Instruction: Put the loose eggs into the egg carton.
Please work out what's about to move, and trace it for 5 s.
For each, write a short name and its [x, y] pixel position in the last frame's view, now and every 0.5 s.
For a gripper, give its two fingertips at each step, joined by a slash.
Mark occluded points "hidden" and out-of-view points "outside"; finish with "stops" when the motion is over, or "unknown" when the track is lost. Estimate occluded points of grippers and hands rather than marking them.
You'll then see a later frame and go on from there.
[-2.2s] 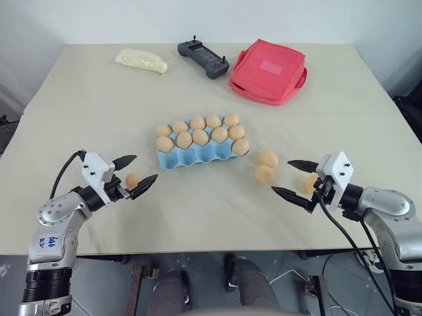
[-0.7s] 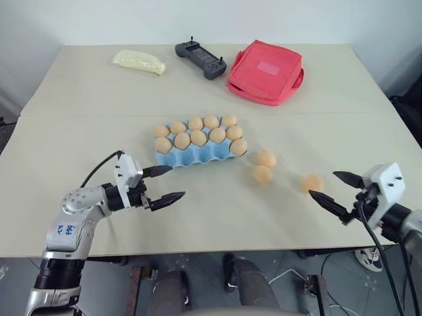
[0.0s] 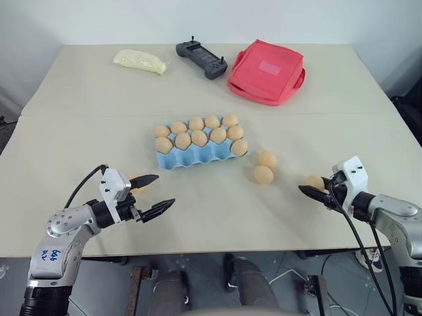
brown egg: [314, 184] [276, 164] [232, 142] [221, 146] [219, 148] [217, 148] stops
brown egg: [263, 174] [263, 174] [263, 174] [262, 174] [260, 173] [259, 173] [258, 175] [244, 171] [216, 157] [194, 149] [197, 152]
brown egg: [136, 184] [136, 184] [135, 185] [134, 185] [133, 185] [131, 185] stops
left gripper: [160, 176]/[175, 199] [156, 174]/[173, 196] [152, 171]/[171, 192] [151, 170]/[171, 191] [154, 167]/[173, 188] [156, 164]/[174, 185] [154, 165]/[173, 186] [151, 166]/[170, 187] [149, 168]/[169, 188] [146, 169]/[167, 188] [149, 164]/[169, 185]
right gripper: [318, 177]/[298, 186] [281, 156]/[262, 168] [237, 135]/[220, 148] [231, 129]/[216, 149] [264, 150]/[249, 174] [282, 172]/[267, 194] [265, 169]/[250, 187] [248, 163]/[235, 179] [219, 148]/[206, 164] [196, 135]/[183, 155] [258, 148]/[242, 168]

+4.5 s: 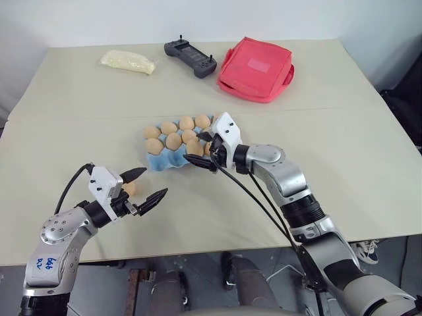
brown egg: hidden [261, 158] [261, 158] [261, 158] [257, 151] [225, 140] [178, 142] [175, 156] stops
left gripper: [146, 169]/[167, 188] [149, 164]/[169, 185] [149, 162]/[169, 182] [146, 162]/[166, 182] [142, 164]/[163, 184] [130, 163]/[154, 181] [115, 159]/[141, 175] [112, 158]/[139, 173] [83, 168]/[116, 179] [79, 180]/[113, 189] [90, 183]/[123, 192]
right gripper: [196, 135]/[183, 155] [258, 148]/[242, 168] [284, 150]/[267, 169] [278, 148]/[261, 164] [261, 141]/[246, 154] [226, 132]/[214, 144] [179, 133]/[168, 146] [169, 126]/[155, 149] [222, 135]/[212, 163] [243, 148]/[239, 177] [247, 153]/[247, 183]

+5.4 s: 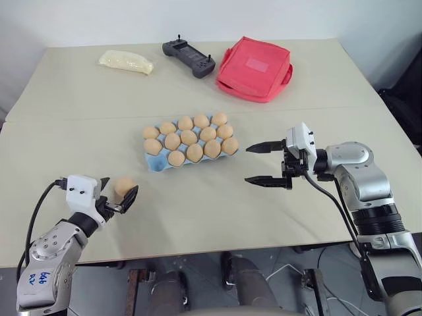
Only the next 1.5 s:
brown egg: [125, 187] [129, 179] [151, 152] [161, 160]
left gripper: [110, 178]/[138, 186] [122, 171]/[142, 176] [145, 140]/[164, 150] [155, 135]/[177, 150]

